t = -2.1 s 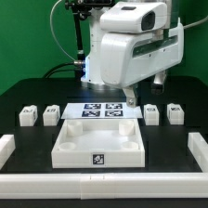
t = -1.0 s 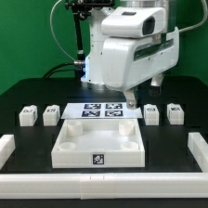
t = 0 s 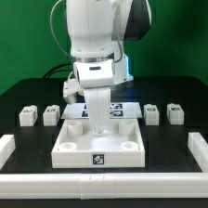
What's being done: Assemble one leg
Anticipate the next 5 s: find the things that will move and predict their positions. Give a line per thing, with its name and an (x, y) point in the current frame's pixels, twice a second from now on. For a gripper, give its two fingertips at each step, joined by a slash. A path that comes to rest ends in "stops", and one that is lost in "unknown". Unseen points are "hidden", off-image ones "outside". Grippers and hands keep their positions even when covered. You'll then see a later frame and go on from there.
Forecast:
white square tabletop: (99, 143) (101, 143) (103, 143) (120, 147) (145, 155) (154, 155) stops
gripper: (99, 132)/(96, 120) (98, 129)/(97, 123) (97, 127)/(97, 125) (101, 128)/(101, 127) (132, 140)/(132, 139) (144, 140)/(144, 139) (144, 142)/(142, 138) (145, 147)/(140, 133) (144, 140)/(141, 127) (159, 104)/(172, 96) (163, 102)/(188, 96)

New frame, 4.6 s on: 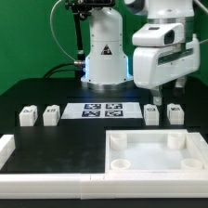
white table leg with tags: (176, 114) (176, 114) (176, 114) (176, 114) (176, 114) (177, 114) (177, 114) (175, 105) (172, 94) (170, 87) (167, 92)
gripper: (163, 103)/(179, 96) (164, 104)/(191, 99) (165, 106)/(193, 103) (168, 103)/(196, 102) (167, 107)/(195, 105) (167, 112)/(194, 111) (171, 113)/(188, 113) (174, 113)/(186, 113) (165, 88)/(178, 86) (165, 90)/(179, 88) (157, 82)/(172, 80)

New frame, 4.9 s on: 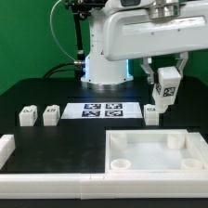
white table leg with tags: (166, 89) (172, 104) (178, 119) (189, 130) (195, 136) (194, 138) (189, 140) (189, 140) (189, 140) (189, 140) (191, 140)
gripper: (158, 81)/(174, 79) (146, 84)/(162, 83) (167, 111)/(186, 109) (181, 122)/(199, 119) (186, 127)/(203, 125) (184, 132)/(201, 130) (174, 134)/outside (173, 134)/outside (168, 129)/(206, 123) (172, 131)/outside (182, 133)/outside

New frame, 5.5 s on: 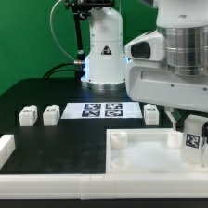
gripper: (184, 131)/(203, 135) (185, 130)/(195, 136) (184, 125)/outside (174, 133)/outside (182, 136)/outside (182, 137)/(201, 140) (188, 134)/(196, 142) (181, 131)/(206, 144) (174, 135)/outside (176, 139)/outside (186, 137)/(206, 139)

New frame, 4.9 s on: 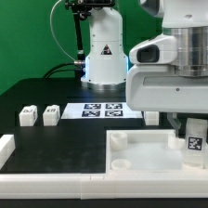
gripper: (186, 137)/(206, 139) (186, 136)/(197, 143) (190, 135)/(198, 144) (183, 134)/outside (178, 139)/outside (187, 139)/(206, 141) (191, 138)/(198, 145) (190, 137)/(205, 148) (179, 139)/outside (177, 143)/outside (184, 141)/(203, 144)

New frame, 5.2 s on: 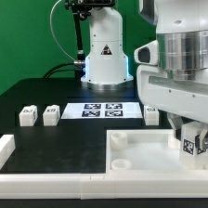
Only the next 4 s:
gripper: (185, 140)/(199, 145) (191, 138)/(193, 146) (184, 135)/outside (174, 140)/outside (180, 141)/outside (185, 139)/(202, 144) (189, 137)/(193, 145) (192, 136)/(190, 144) (195, 129)/(195, 145)

